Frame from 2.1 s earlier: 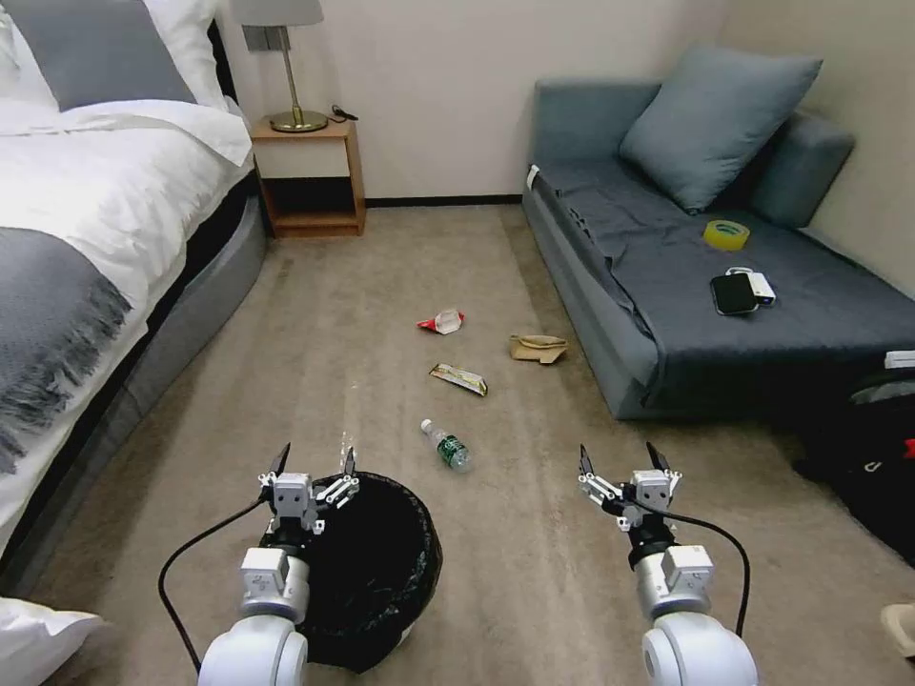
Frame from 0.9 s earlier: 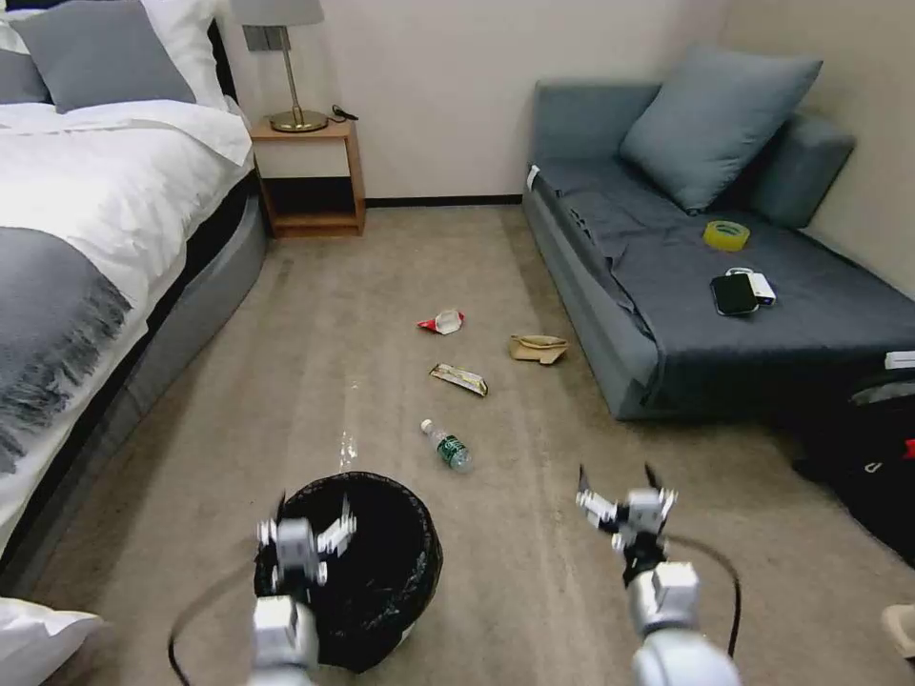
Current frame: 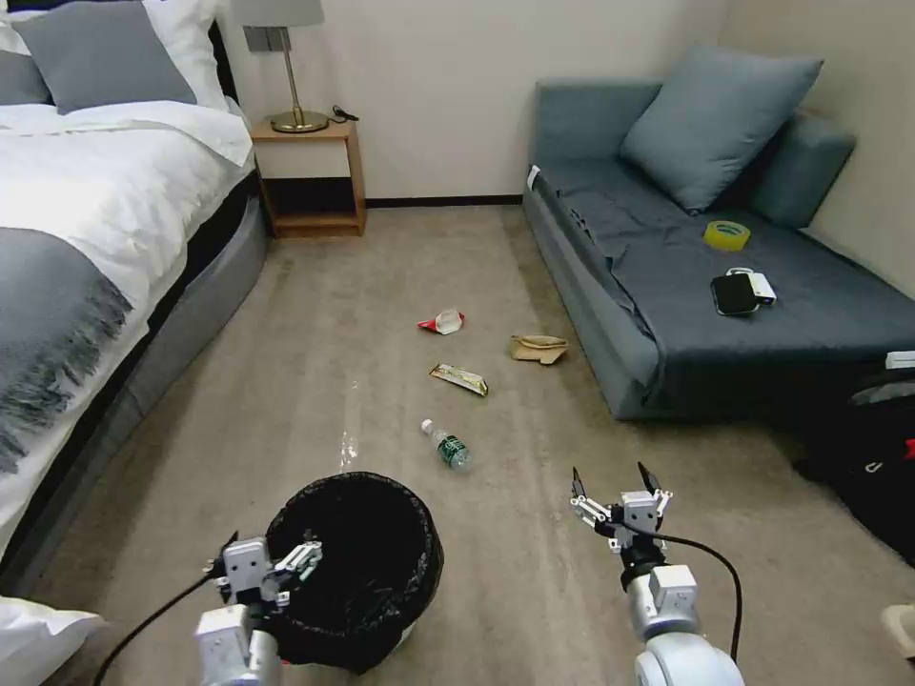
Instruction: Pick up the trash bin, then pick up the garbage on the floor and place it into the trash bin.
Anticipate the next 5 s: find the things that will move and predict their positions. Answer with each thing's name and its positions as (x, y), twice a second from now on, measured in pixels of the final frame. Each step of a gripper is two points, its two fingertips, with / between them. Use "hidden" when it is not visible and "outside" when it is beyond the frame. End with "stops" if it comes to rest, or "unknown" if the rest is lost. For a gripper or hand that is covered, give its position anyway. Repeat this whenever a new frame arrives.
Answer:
trash bin with black liner: (353, 570) (353, 570) (353, 570) (344, 564) (327, 550) (310, 535) (293, 520) (280, 504) (270, 500) (258, 499) (244, 497)
plastic bottle with green label: (448, 447) (448, 447) (448, 447) (448, 447) (448, 447) (448, 447) (448, 447) (448, 447) (448, 449) (449, 476) (449, 509)
yellow and silver snack wrapper: (459, 379) (459, 379) (459, 379) (459, 379) (459, 379) (459, 379) (459, 379) (459, 379) (459, 380) (461, 399) (462, 423)
crumpled brown paper bag: (539, 349) (539, 349) (539, 349) (539, 349) (539, 349) (539, 349) (539, 349) (539, 349) (539, 350) (544, 367) (549, 387)
robot's left gripper: (244, 539)/(317, 525) (234, 566)/(302, 547) (267, 566)/(312, 553) (287, 574)/(299, 571) (290, 570)/(294, 569) (257, 525)/(260, 524) (215, 500)/(218, 499) (202, 490)/(205, 489) (189, 487)/(193, 486) (177, 489)/(181, 488) (161, 489)/(164, 487)
robot's right gripper: (641, 470)/(577, 475) (643, 473)/(579, 477) (652, 476)/(588, 477) (661, 479)/(596, 479) (665, 464)/(600, 464) (656, 477)/(589, 480) (632, 485)/(567, 490) (630, 485)/(565, 492) (621, 482)/(557, 493) (616, 483)/(553, 494) (608, 485)/(546, 497)

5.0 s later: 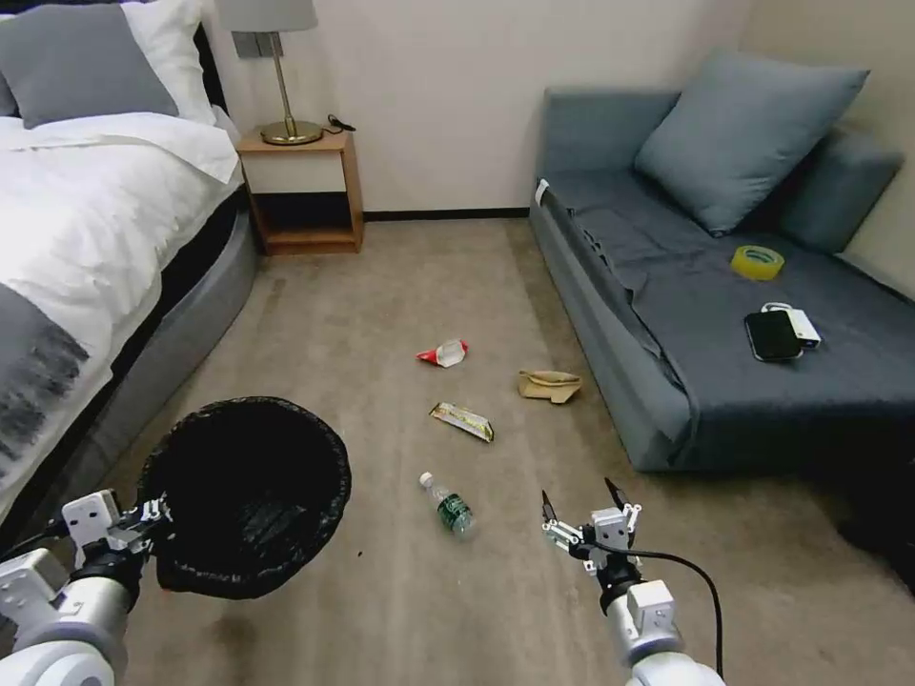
trash bin with black liner: (244, 497) (236, 496) (227, 495) (220, 498) (205, 505) (208, 498) (209, 497) (209, 499) (225, 503) (275, 506) (300, 504)
plastic bottle with green label: (449, 507) (448, 533) (450, 558) (450, 565) (450, 565) (450, 565) (450, 565) (442, 567) (459, 509) (470, 382) (372, 432)
yellow and silver snack wrapper: (462, 422) (462, 439) (463, 456) stops
crumpled brown paper bag: (549, 386) (552, 401) (556, 415) stops
robot's left gripper: (162, 489)/(165, 487) (152, 491)/(155, 490) (143, 488)/(146, 487) (139, 492)/(142, 491) (119, 502)/(122, 501) (127, 496)/(130, 495) (128, 494)/(131, 493) (128, 497)/(131, 495) (140, 498)/(143, 497) (203, 496)/(205, 495) (234, 488)/(236, 487)
robot's right gripper: (609, 485)/(547, 497) (596, 486)/(535, 499) (550, 474)/(494, 492) (508, 515)/(462, 543) (480, 531)/(442, 564) (465, 543)/(430, 578) (464, 550)/(430, 585) (458, 565)/(439, 584) (463, 535)/(456, 540) (477, 390)/(469, 393) (377, 441)/(368, 449)

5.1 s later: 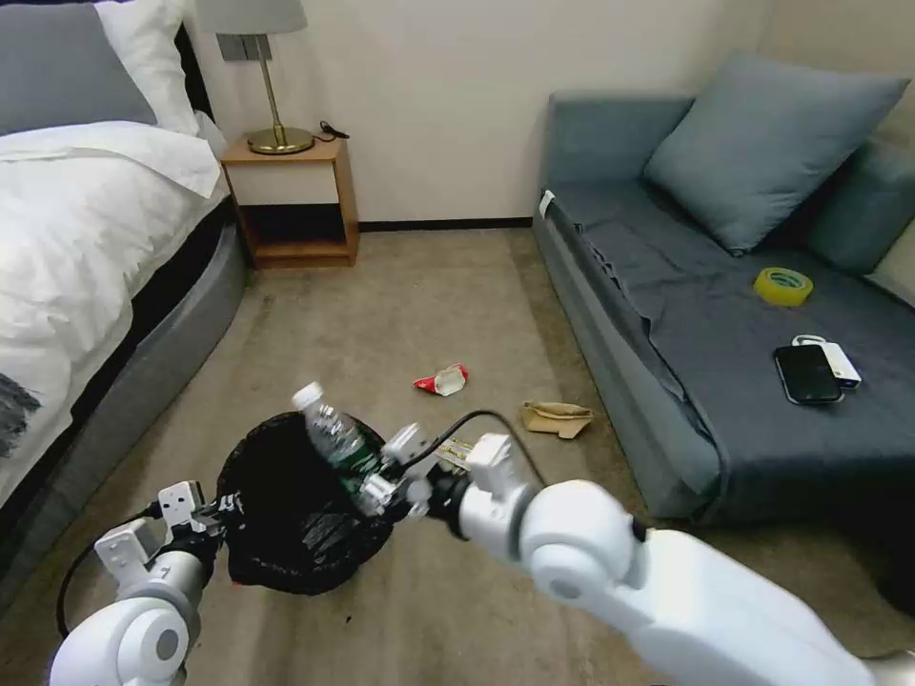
trash bin with black liner: (306, 503) (310, 506) (305, 504) (299, 502) (296, 499) (297, 497) (287, 492) (283, 490) (279, 490) stops
plastic bottle with green label: (345, 449) (288, 487) (279, 494) (298, 511) (309, 520) (307, 517) (297, 512) (295, 510) stops
yellow and silver snack wrapper: (463, 460) (463, 460) (463, 460) (463, 460) (463, 460) (463, 460) (463, 460) (463, 460) (463, 462) (462, 490) (463, 530)
crumpled brown paper bag: (558, 419) (558, 419) (558, 419) (558, 419) (558, 419) (558, 419) (558, 419) (558, 419) (558, 420) (560, 446) (566, 479)
robot's left gripper: (237, 488)/(240, 487) (242, 493)/(244, 492) (234, 493)/(237, 492) (227, 490)/(229, 489) (226, 487)/(229, 486) (223, 485)/(225, 484) (212, 480)/(215, 479) (208, 479)/(211, 478) (202, 481)/(204, 480) stops
robot's right gripper: (356, 463)/(348, 472) (298, 495)/(289, 504) (303, 493)/(275, 522) (346, 458)/(294, 508) (481, 406)/(426, 442) (548, 428)/(486, 454) (581, 449)/(514, 470) (583, 452)/(516, 474) (578, 455)/(511, 478) stops

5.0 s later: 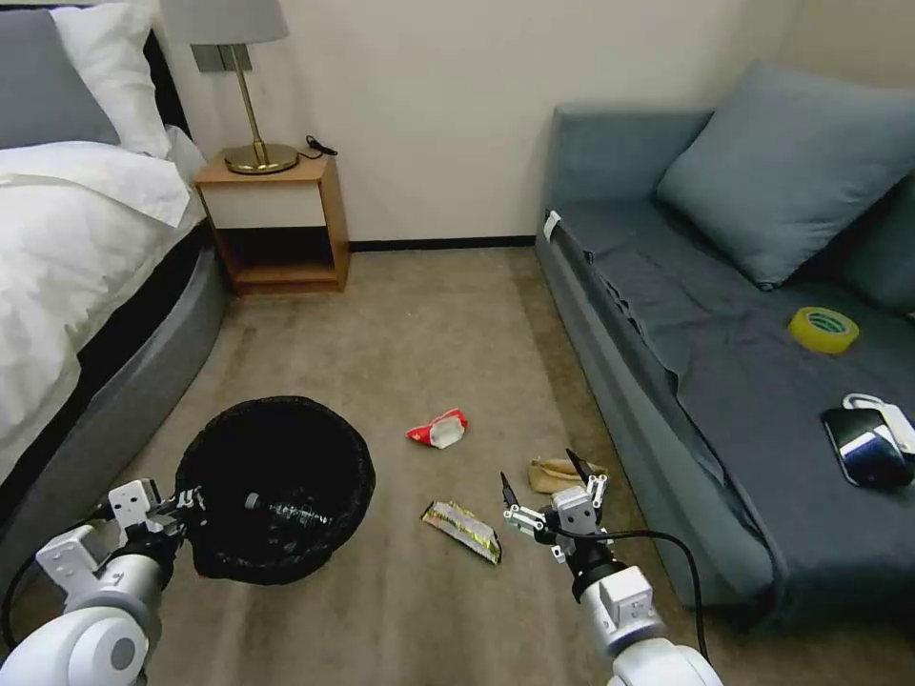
trash bin with black liner: (274, 490) (271, 491) (268, 492) (265, 492) (251, 493) (240, 494) stops
plastic bottle with green label: (289, 510) (286, 511) (284, 512) (282, 514) (269, 515) (258, 516) stops
yellow and silver snack wrapper: (463, 530) (464, 557) (465, 573) (465, 573) (465, 573) (464, 573) (463, 573) (462, 573) (462, 572) (466, 570) (470, 560)
crumpled brown paper bag: (566, 479) (574, 501) (579, 514) stops
robot's left gripper: (198, 481)/(201, 480) (195, 483)/(198, 482) (197, 483)/(199, 482) (192, 484)/(195, 482) (176, 486)/(178, 484) (158, 488)/(160, 486) (153, 486)/(155, 485) (153, 487)/(155, 486) stops
robot's right gripper: (571, 456)/(506, 479) (552, 464)/(491, 490) (522, 495)/(478, 530) (503, 524)/(474, 568) (490, 550)/(464, 597) (492, 562)/(470, 611) (490, 556)/(469, 604) (494, 545)/(475, 592) (494, 543)/(475, 590) (497, 543)/(478, 590) (509, 538)/(490, 578)

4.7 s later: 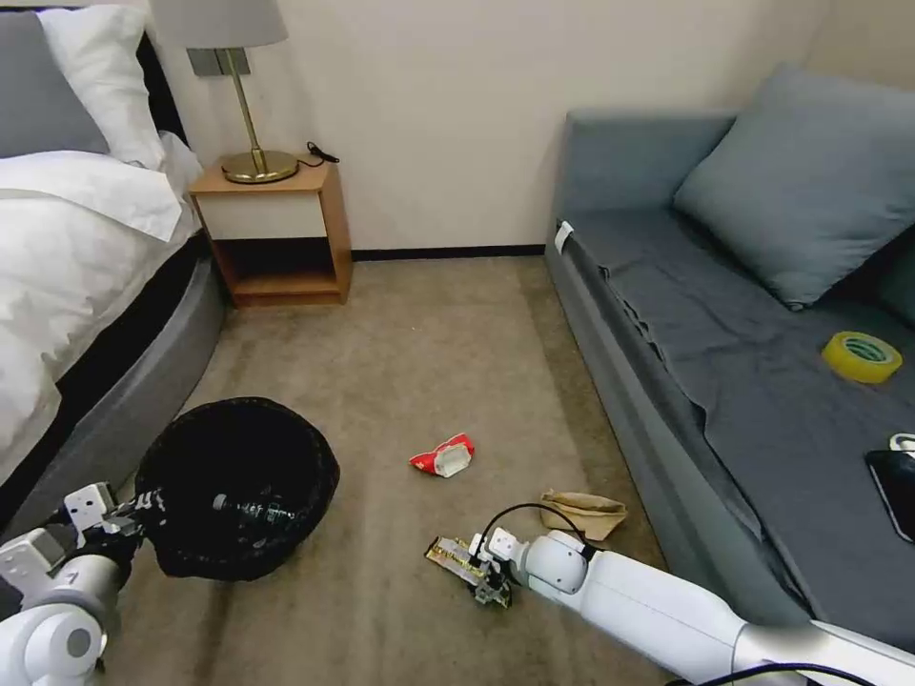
trash bin with black liner: (237, 489) (237, 489) (238, 488) (241, 488) (263, 488) (286, 485) (292, 483) (299, 480) (292, 478) (286, 476) (284, 472)
plastic bottle with green label: (256, 510) (256, 510) (257, 509) (260, 508) (281, 510) (302, 506) (308, 502) (315, 497) (309, 496) (302, 494) (302, 490)
yellow and silver snack wrapper: (469, 569) (470, 554) (469, 545) (465, 518) (435, 404) (347, 360) (284, 412) (220, 463) (231, 475) (242, 486) (252, 490)
robot's left gripper: (159, 484)/(162, 483) (160, 484)/(162, 482) (158, 482)/(160, 481) (165, 482)/(167, 481) (191, 480)/(193, 479) (215, 475)/(217, 474) (227, 470)/(230, 470) (226, 464)/(228, 463) (225, 471)/(227, 471) (206, 476)/(208, 475) (215, 462)/(217, 461)
robot's right gripper: (504, 543)/(484, 589) (507, 543)/(493, 574) (497, 557)/(495, 562) (489, 520)/(489, 520) (471, 409)/(471, 409) (371, 380)/(371, 380) (260, 457)/(260, 458) (270, 484)/(260, 496) (307, 435)/(269, 475) (459, 370)/(417, 404) (544, 421)/(513, 455)

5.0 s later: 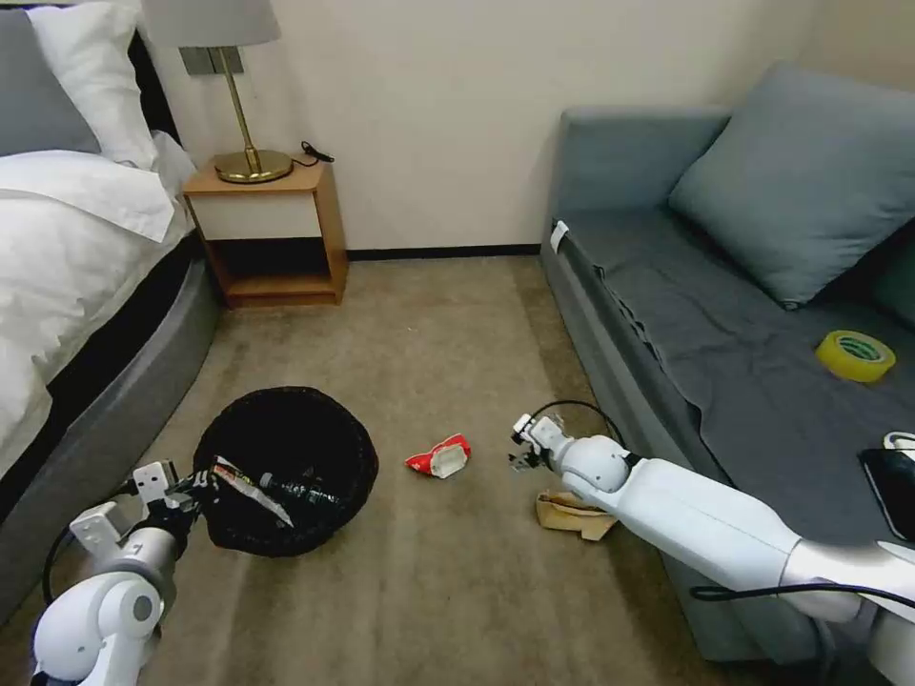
trash bin with black liner: (284, 472) (280, 473) (269, 477) (265, 479) (265, 479) (266, 479) (275, 481) (287, 482) stops
plastic bottle with green label: (302, 490) (296, 490) (284, 496) (280, 496) (280, 496) (282, 496) (291, 498) (302, 500) stops
yellow and silver snack wrapper: (252, 490) (247, 490) (237, 496) (232, 497) (232, 497) (234, 498) (243, 499) (254, 500) (260, 500) stops
crumpled brown paper bag: (579, 514) (579, 514) (579, 514) (579, 514) (577, 509) (575, 499) (545, 458) (449, 410) (315, 402) (308, 430) (301, 458)
robot's left gripper: (215, 462)/(217, 461) (211, 463)/(213, 462) (199, 469)/(201, 468) (194, 470)/(196, 469) (193, 472)/(195, 471) (196, 469)/(198, 468) (205, 471)/(207, 470) (219, 471)/(221, 471) (225, 468)/(227, 467) (223, 462)/(225, 461) (224, 459)/(227, 459)
robot's right gripper: (544, 421)/(513, 455) (574, 448)/(556, 487) (583, 475)/(569, 514) (570, 482)/(557, 521) (559, 495)/(552, 515) (563, 496)/(563, 496) (530, 444)/(530, 445) (451, 353)/(451, 353) (309, 380)/(309, 380) (236, 449)/(236, 449) (271, 449)/(249, 475)

